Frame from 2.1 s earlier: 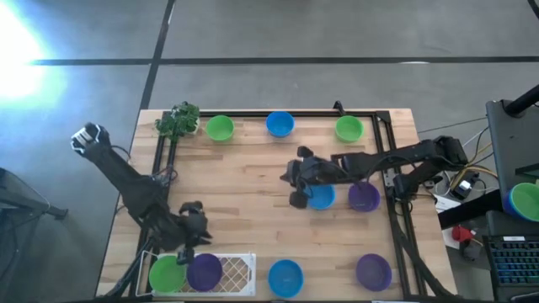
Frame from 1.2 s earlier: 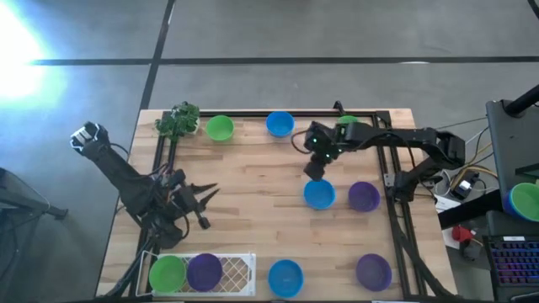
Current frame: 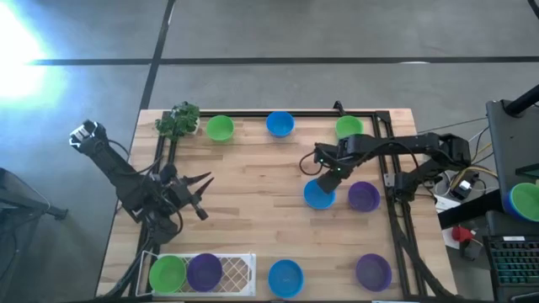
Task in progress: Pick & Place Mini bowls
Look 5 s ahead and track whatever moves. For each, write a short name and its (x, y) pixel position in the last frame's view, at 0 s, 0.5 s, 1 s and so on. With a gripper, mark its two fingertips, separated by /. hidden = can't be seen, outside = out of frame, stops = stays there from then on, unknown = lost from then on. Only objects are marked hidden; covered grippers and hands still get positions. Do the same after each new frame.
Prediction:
blue mini bowl: (319, 194) (319, 194) (319, 194) (316, 192) (300, 186) (286, 186) (272, 188) (267, 189) stops
robot's right gripper: (332, 182)/(335, 179) (330, 184)/(333, 181) (327, 184)/(330, 181) (323, 186)/(325, 185) (309, 178)/(309, 178) (290, 166)/(290, 166) (273, 174)/(273, 174) (271, 177)/(271, 177) stops

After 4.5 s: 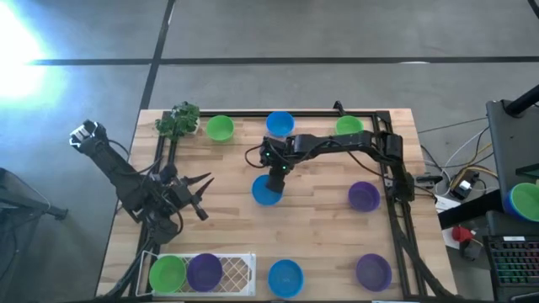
blue mini bowl: (267, 190) (267, 190) (267, 190) (267, 190) (267, 190) (267, 190) (267, 190) (267, 190) (265, 191) (261, 192) (250, 196)
robot's left gripper: (211, 174)/(213, 177) (211, 174)/(213, 177) (214, 175)/(217, 179) (230, 170)/(232, 173) (244, 174)/(246, 177) (254, 179)/(256, 182) (256, 177)/(258, 179) (254, 176)/(256, 178) (255, 181)/(257, 183) (256, 182)/(256, 182) (245, 180)/(245, 180)
robot's right gripper: (271, 177)/(271, 177) (271, 178)/(272, 174) (280, 164)/(281, 161) (291, 160)/(291, 156) (295, 163)/(295, 159) stops

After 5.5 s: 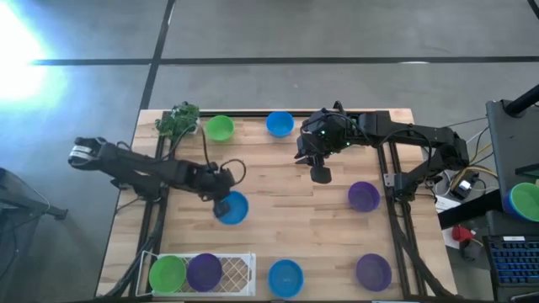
blue mini bowl: (231, 207) (230, 232) (234, 247) (234, 254) (233, 258) (233, 261) (233, 266) (234, 269) (235, 273) stops
robot's left gripper: (229, 193)/(229, 193) (233, 216)/(233, 216) (240, 233)/(240, 233) (240, 240)/(240, 240) (240, 244)/(240, 244) (243, 249)/(243, 249) (243, 254)/(243, 254) (243, 254)/(243, 254) (246, 257)/(246, 257) (245, 261)/(244, 261) (245, 258)/(244, 262)

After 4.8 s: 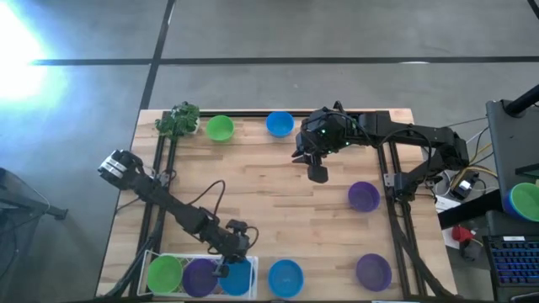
robot's left gripper: (245, 260)/(243, 263) (245, 252)/(243, 256) (238, 203)/(238, 208) (234, 170)/(235, 174) (233, 168)/(235, 171) (233, 167)/(235, 171) (232, 167)/(234, 171) (232, 165)/(234, 168) (223, 141)/(226, 143) (222, 134)/(225, 136) (226, 135)/(229, 137)

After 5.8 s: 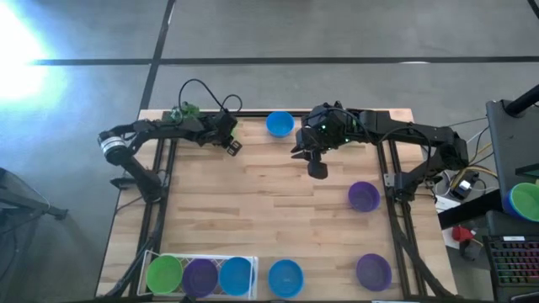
green mini bowl: (221, 129) (221, 129) (217, 138) (210, 171) (202, 209) (195, 243) (191, 267) (183, 273) (173, 271) (167, 271) (164, 271)
robot's left gripper: (226, 136)/(228, 138) (227, 137)/(227, 137) (227, 146)/(227, 146) (216, 183)/(216, 183) (202, 224)/(202, 224) (188, 261)/(188, 261) (189, 290)/(189, 290) (183, 291)/(183, 291) (178, 288)/(178, 288) (175, 286)/(175, 286) (171, 283)/(171, 283)

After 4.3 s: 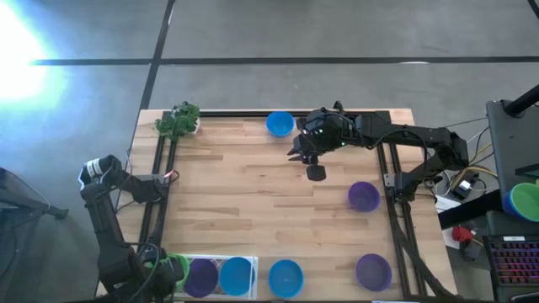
robot's left gripper: (175, 288)/(175, 288) (171, 283)/(171, 283) (171, 283)/(171, 284) (170, 281)/(171, 285) (171, 281)/(172, 286) (175, 282)/(175, 282) (177, 285)/(177, 285) (181, 278)/(181, 278) (200, 236)/(200, 236) (209, 215)/(209, 215) (217, 199)/(217, 199)
robot's right gripper: (289, 160)/(288, 156) (289, 160)/(288, 156) (289, 160)/(288, 156) (289, 160)/(288, 156) (289, 160)/(288, 156) (289, 160)/(288, 156) (289, 160)/(288, 156) (289, 160)/(288, 156) (289, 160)/(288, 156) (283, 149)/(283, 146) (288, 135)/(288, 135)

